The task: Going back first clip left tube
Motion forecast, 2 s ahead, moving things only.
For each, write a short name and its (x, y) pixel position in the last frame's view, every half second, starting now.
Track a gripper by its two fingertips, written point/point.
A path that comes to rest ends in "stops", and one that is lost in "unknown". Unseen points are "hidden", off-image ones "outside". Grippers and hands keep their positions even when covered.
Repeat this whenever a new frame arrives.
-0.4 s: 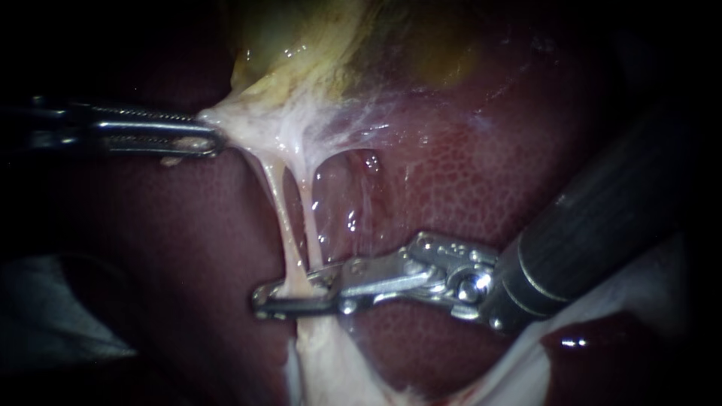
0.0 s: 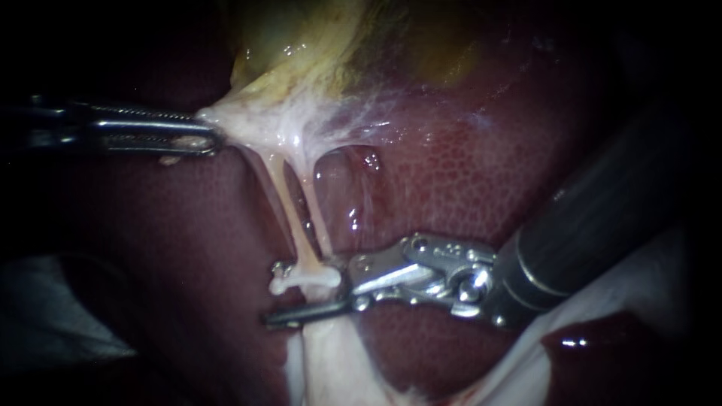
white surgical clip: (306, 279) (289, 274) (300, 282) (311, 291) (317, 295)
gallbladder with tubes: (298, 81) (296, 79) (303, 81) (310, 82) (315, 83)
left gripper: (218, 126)/(218, 147) (215, 126)/(215, 147) (237, 137)/(236, 155) (259, 147)/(256, 164) (272, 153)/(269, 169)
right gripper: (274, 268)/(264, 321) (319, 236)/(314, 299) (364, 221)/(360, 288) (409, 206)/(407, 278) (435, 197)/(435, 272)

